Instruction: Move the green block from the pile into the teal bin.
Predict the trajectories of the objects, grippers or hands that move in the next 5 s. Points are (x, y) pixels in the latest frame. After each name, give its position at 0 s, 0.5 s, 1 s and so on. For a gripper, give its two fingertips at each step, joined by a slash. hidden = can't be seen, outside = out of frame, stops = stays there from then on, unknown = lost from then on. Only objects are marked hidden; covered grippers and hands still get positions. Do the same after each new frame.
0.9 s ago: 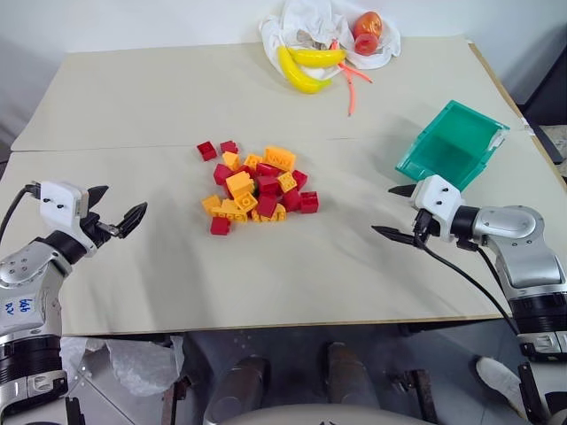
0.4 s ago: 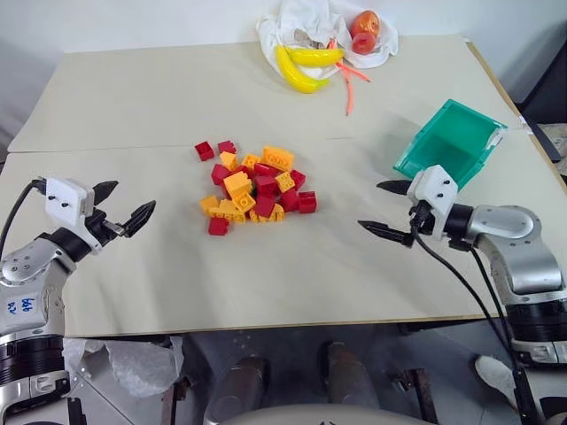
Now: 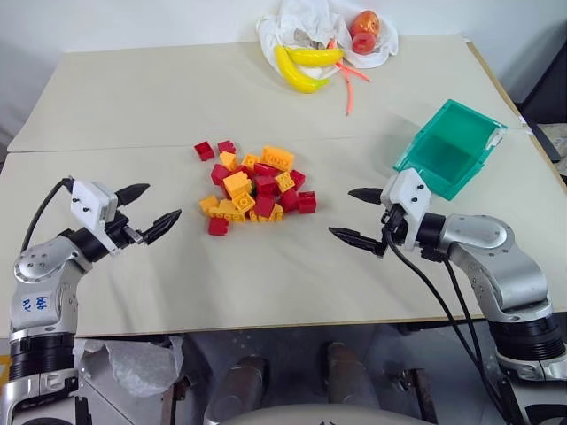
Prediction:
green block: (252, 189) (251, 189) (247, 188) (244, 188) (246, 194) (252, 200) (258, 205) (253, 200) (251, 191) (273, 171) (331, 189)
large yellow square block: (237, 185) (237, 185) (249, 207) (261, 229) (266, 238) (267, 239) (267, 239) (267, 239) (266, 239) (270, 238) (272, 238)
small yellow block: (244, 202) (243, 202) (243, 217) (243, 231) (244, 238) (245, 240) (245, 242) (244, 243) (243, 243) (247, 242) (250, 242)
red square block: (264, 205) (263, 205) (273, 221) (284, 236) (288, 242) (289, 242) (290, 242) (290, 242) (289, 242) (293, 242) (295, 242)
rounded yellow block: (267, 213) (266, 213) (266, 213) (266, 213) (269, 214) (276, 218) (284, 221) (285, 223) (284, 223) (287, 222) (290, 222)
stepped yellow block: (228, 211) (226, 211) (230, 213) (233, 214) (233, 214) (233, 217) (233, 219) (232, 220) (231, 220) (234, 219) (237, 218)
left gripper: (182, 210)/(150, 184) (194, 204)/(176, 184) (226, 201)/(214, 188) (258, 198)/(251, 192) (255, 187)/(250, 182) (254, 193)/(247, 183) (254, 199)/(244, 185) (261, 206)/(247, 185) (267, 206)/(252, 180) (283, 185)/(271, 162) (337, 203)/(329, 178)
right gripper: (328, 228)/(347, 192) (335, 227)/(354, 190) (335, 225)/(355, 190) (336, 224)/(355, 190) (336, 220)/(356, 187) (337, 218)/(357, 184) (338, 215)/(358, 181) (335, 216)/(355, 184) (337, 220)/(358, 189) (355, 217)/(378, 186) (389, 231)/(414, 200)

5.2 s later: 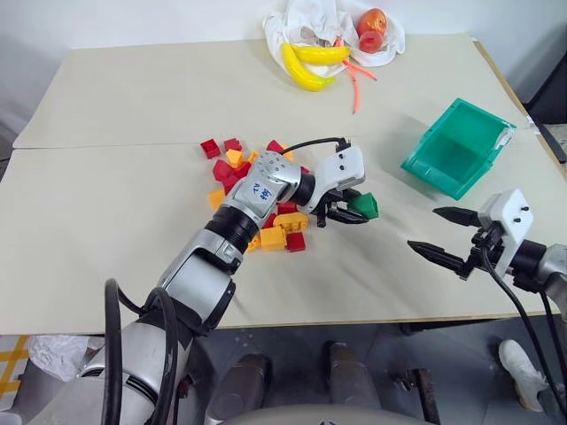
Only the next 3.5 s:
green block: (363, 207) (339, 205) (345, 214) (343, 212) (350, 201) (379, 170) (437, 134) (439, 140)
small yellow block: (251, 242) (251, 242) (249, 241) (247, 242) (247, 242) (245, 242) (238, 244) (238, 244)
rounded yellow block: (291, 222) (291, 222) (290, 222) (287, 221) (287, 221) (286, 222) (279, 223) (279, 223)
stepped yellow block: (238, 218) (238, 218) (237, 218) (234, 218) (234, 218) (233, 219) (226, 222) (226, 222)
left gripper: (369, 220)/(362, 195) (348, 230)/(346, 193) (303, 232)/(297, 194) (260, 234)/(249, 195) (244, 244)/(229, 202) (246, 227)/(229, 184) (262, 197)/(248, 151) (265, 190)/(252, 143)
right gripper: (407, 242)/(432, 210) (404, 239)/(432, 205) (383, 236)/(408, 203) (356, 235)/(377, 203) (338, 214)/(353, 189) (366, 178)/(380, 161) (421, 138)/(431, 126) (411, 141)/(431, 122)

